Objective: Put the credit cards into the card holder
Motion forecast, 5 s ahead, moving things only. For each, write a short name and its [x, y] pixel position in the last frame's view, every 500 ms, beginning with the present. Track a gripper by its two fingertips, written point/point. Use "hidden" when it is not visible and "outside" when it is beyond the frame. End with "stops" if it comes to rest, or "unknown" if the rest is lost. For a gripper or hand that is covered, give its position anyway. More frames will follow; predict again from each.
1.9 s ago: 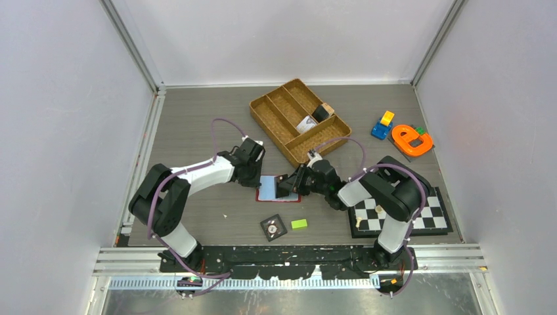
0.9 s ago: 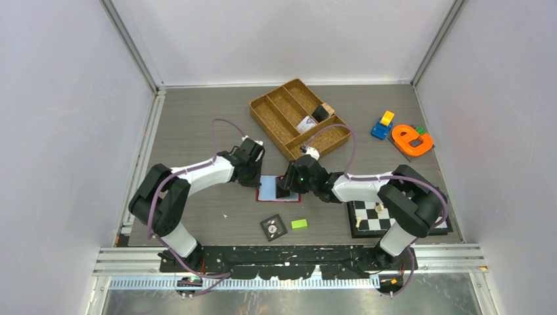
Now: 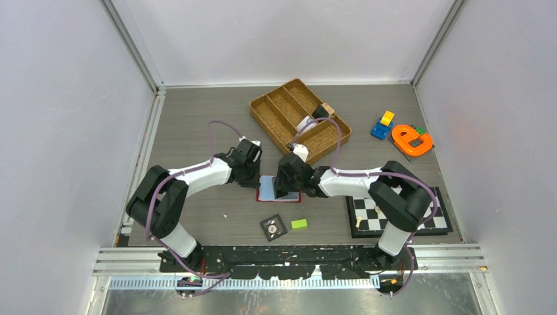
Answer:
robot's right gripper: [276, 184]/[285, 185] [287, 188]/[300, 188] [287, 191]/[296, 191] [285, 192]/[291, 192] [280, 192]/[285, 192] [278, 192]/[284, 193] [277, 191]/[283, 192] [287, 183]/[298, 184] [290, 189]/[299, 190] [287, 189]/[289, 190] [288, 186]/[288, 186]

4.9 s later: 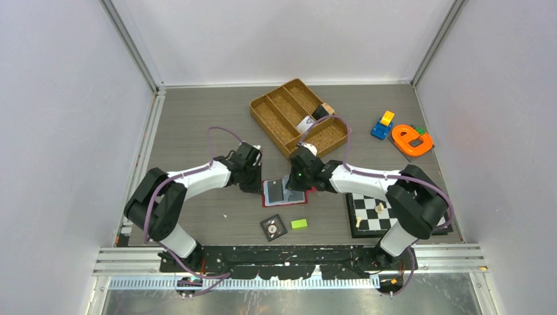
robot's left gripper: [261, 192]/[262, 192] [261, 192]/[262, 192] [258, 191]/[260, 191] [246, 187]/[258, 187] [230, 166]/[251, 163] [219, 159]/[241, 159] stops
robot's right gripper: [288, 187]/[288, 187] [278, 192]/[282, 192] [264, 190]/[273, 191] [271, 167]/[287, 164] [305, 121]/[324, 118] [301, 123]/[317, 116] [308, 126]/[319, 120] [315, 120]/[320, 117] [316, 119]/[322, 116] [318, 114]/[335, 106] [328, 111]/[344, 105]

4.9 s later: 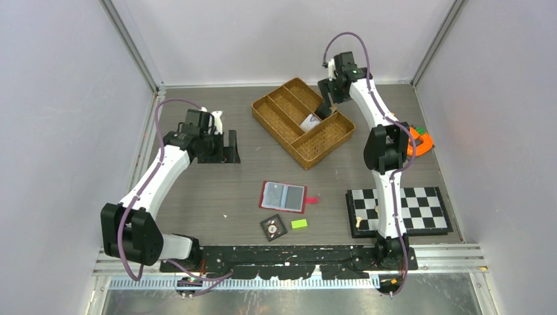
wicker divided tray: [303, 123] [297, 126] [292, 129] [290, 129] [290, 129] [292, 129] [294, 129] [296, 128] stops
gold credit card: [329, 109] hidden hidden [318, 123] [318, 123] [320, 123] [322, 123] [324, 123] stops
black credit card: [323, 111] [317, 118] [312, 123] [310, 125] [310, 126] [312, 125] [313, 125] [315, 125] stops
white credit card: [310, 123] [302, 127] [295, 131] [292, 131] [293, 131] [295, 131] [296, 131] [298, 130] stops
robot's right gripper: [327, 106]/[344, 100] [321, 120]/[336, 118] [311, 126]/[327, 127] [309, 118]/[326, 119] [312, 122]/[329, 122] [317, 119]/[334, 119] [313, 123]/[330, 122] [315, 128]/[331, 127] [321, 122]/[338, 121] [325, 119]/[339, 118] [325, 118]/[337, 117]

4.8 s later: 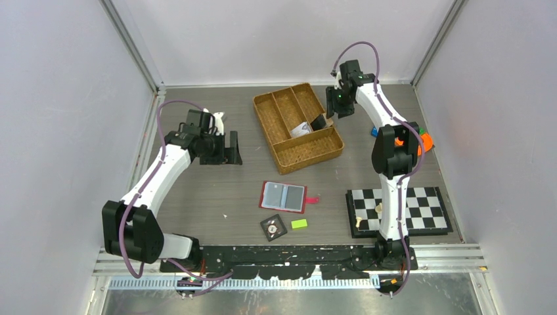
gold credit card: [326, 121] [326, 122] [326, 122] [328, 121] [329, 120] [329, 120] [329, 120] [329, 120] [329, 120] [323, 122] [315, 124]
black credit card: [319, 123] [319, 123] [319, 124] [320, 123] [321, 122] [321, 122] [321, 122] [321, 122] [321, 122] [314, 123] [307, 125]
white credit card: [301, 130] [301, 130] [301, 130] [303, 130] [304, 130] [304, 130] [304, 130] [304, 130] [304, 130] [297, 130] [289, 131]
robot's right gripper: [328, 118]/[338, 117] [319, 118]/[336, 118] [316, 127]/[332, 127] [321, 124]/[337, 124] [324, 120]/[340, 120] [328, 114]/[340, 115] [328, 115]/[338, 115] [329, 117]/[339, 116] [328, 118]/[338, 118] [321, 120]/[331, 119] [314, 123]/[324, 121]

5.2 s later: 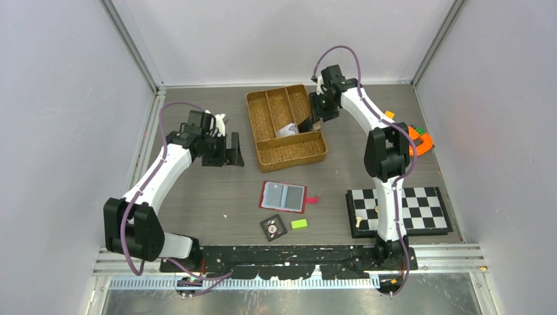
robot's left gripper: [223, 165]/[243, 163] [241, 165]/[257, 160] [247, 161]/[258, 158] [251, 158]/[255, 157] stops
robot's right gripper: [312, 123]/[322, 121] [307, 123]/[318, 121] [306, 122]/[316, 121] [303, 122]/[313, 121] [296, 122]/[306, 119] [288, 118]/[298, 117] [293, 119]/[305, 118] [295, 120]/[305, 119] [289, 118]/[300, 118] [279, 119]/[289, 118] [273, 124]/[282, 123]

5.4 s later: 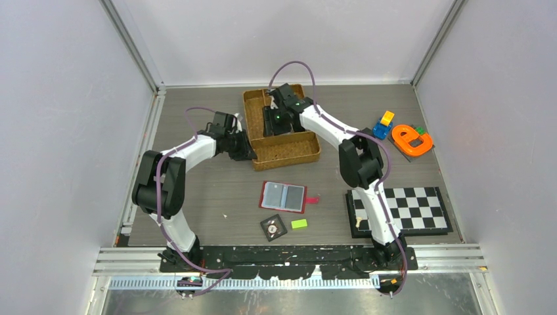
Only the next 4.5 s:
gold credit card: hidden hidden [301, 126] [301, 126] [300, 126] [299, 126] [299, 125] [296, 123] [303, 129] [294, 179]
robot's left gripper: [254, 158]/[257, 157] [254, 158]/[257, 157] [254, 158]/[257, 157] [254, 158]/[257, 157] [254, 158]/[257, 157] [254, 158]/[257, 157] [254, 158]/[257, 157] [254, 158]/[257, 157] [245, 155]/[259, 152] [273, 166]/[283, 169]
robot's right gripper: [265, 135]/[275, 133] [274, 125]/[290, 123] [284, 120]/[304, 118] [282, 123]/[301, 122] [281, 123]/[299, 122] [286, 122]/[297, 122] [290, 120]/[295, 120] [296, 114]/[296, 114] [306, 111]/[307, 111] [294, 170]/[294, 170]

